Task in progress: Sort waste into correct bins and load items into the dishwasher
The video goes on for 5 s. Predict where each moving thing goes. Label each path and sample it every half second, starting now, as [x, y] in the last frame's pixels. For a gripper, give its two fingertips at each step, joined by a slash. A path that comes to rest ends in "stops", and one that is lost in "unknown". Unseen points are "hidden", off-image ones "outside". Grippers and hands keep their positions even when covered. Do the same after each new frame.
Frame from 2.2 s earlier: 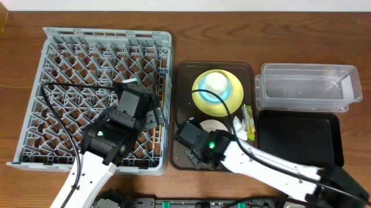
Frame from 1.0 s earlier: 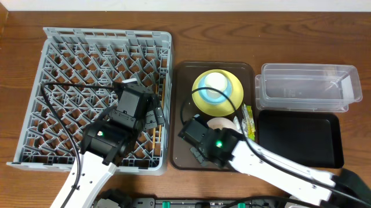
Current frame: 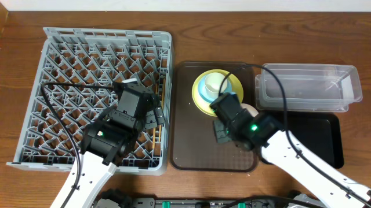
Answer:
white bowl: [243, 122] [274, 124] [294, 124] [300, 124] [304, 127] [309, 130] [311, 125] [313, 124] [314, 126] stops
robot's right gripper: [226, 125]/[226, 125] [257, 119]/[257, 119] [284, 120]/[284, 120] [293, 117]/[293, 117] [292, 121]/[292, 121] [307, 125]/[307, 125] [311, 120]/[311, 120] [309, 120]/[309, 120] [315, 123]/[315, 123] stops

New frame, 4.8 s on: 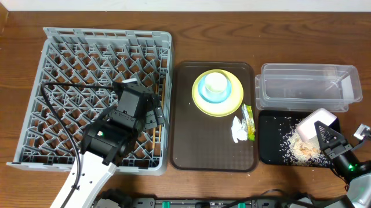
white bowl: [317, 125] [317, 125] [316, 125] [309, 126] [302, 128] [257, 120] [216, 129] [203, 135] stops
robot's right gripper: [316, 123]/[316, 123] [317, 122]/[317, 122] [318, 122]/[318, 122] [319, 121]/[319, 121] [302, 118]/[302, 118] [247, 112]/[247, 112] [194, 137]/[194, 137] [196, 149]/[200, 146] [215, 140]/[229, 133] [239, 129]/[251, 127] [247, 126]/[250, 125]

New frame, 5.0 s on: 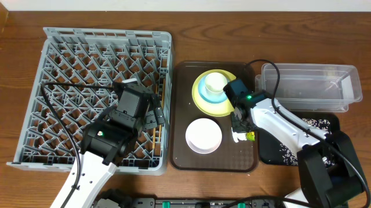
yellow-green snack wrapper: [249, 122] [248, 112] [279, 91] [288, 91] [291, 93] [289, 98] stops
robot's right gripper: [247, 126]/[250, 125] [246, 110]/[246, 110] [283, 81]/[283, 81] [299, 83]/[299, 83] [288, 77]/[296, 84] [272, 80]/[288, 86] [230, 108]/[251, 103] [229, 125]/[246, 120] [232, 135]/[247, 132] [238, 135]/[242, 134] [242, 110]/[242, 110]

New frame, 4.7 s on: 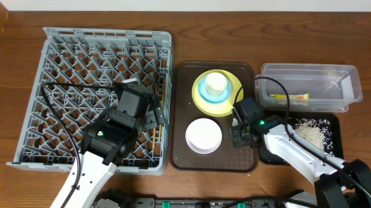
crumpled white napkin: [242, 129] hidden hidden hidden hidden hidden [327, 90] stops
robot's left gripper: [126, 113]/[156, 106] [126, 113]/[156, 106] [126, 113]/[156, 106] [126, 113]/[156, 106] [126, 113]/[156, 106] [126, 113]/[156, 106] [156, 117]/[171, 115] [192, 138]/[203, 140] [214, 145]/[225, 150] [208, 143]/[219, 147] [212, 149]/[216, 151]
robot's right gripper: [241, 135]/[241, 135] [264, 85]/[264, 85] [320, 81]/[331, 87] [312, 77]/[340, 92] [294, 89]/[321, 103] stops

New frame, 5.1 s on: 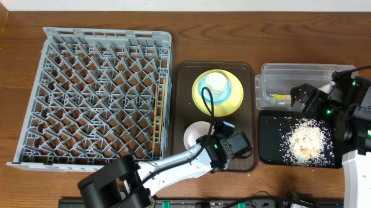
white bowl: [201, 139] [195, 143] [200, 130] [179, 106] [167, 107] [157, 112] [147, 112] [138, 113] [129, 115] [130, 131] [130, 131]
robot's left gripper: [212, 149]/[217, 151] [208, 151]/[213, 153] [211, 145]/[212, 146] [186, 103]/[187, 103] [165, 100]/[165, 100] [158, 103]/[159, 103] [146, 106]/[146, 105] [131, 104]/[131, 103] [119, 113]/[119, 112] [106, 134]/[115, 115] [100, 127]/[116, 111]

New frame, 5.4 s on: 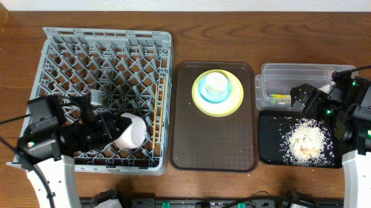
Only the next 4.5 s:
white bowl: [130, 131] [130, 131] [130, 132] [126, 130] [123, 129] stops
robot's left gripper: [129, 123]/[131, 122] [136, 130]/[138, 129] [140, 129]/[141, 128] [118, 131]/[119, 130] [124, 99]/[138, 93] [178, 71]/[196, 70] [221, 80]/[231, 82] [221, 85]/[228, 87] [219, 87]/[223, 88] [217, 86]/[218, 86]

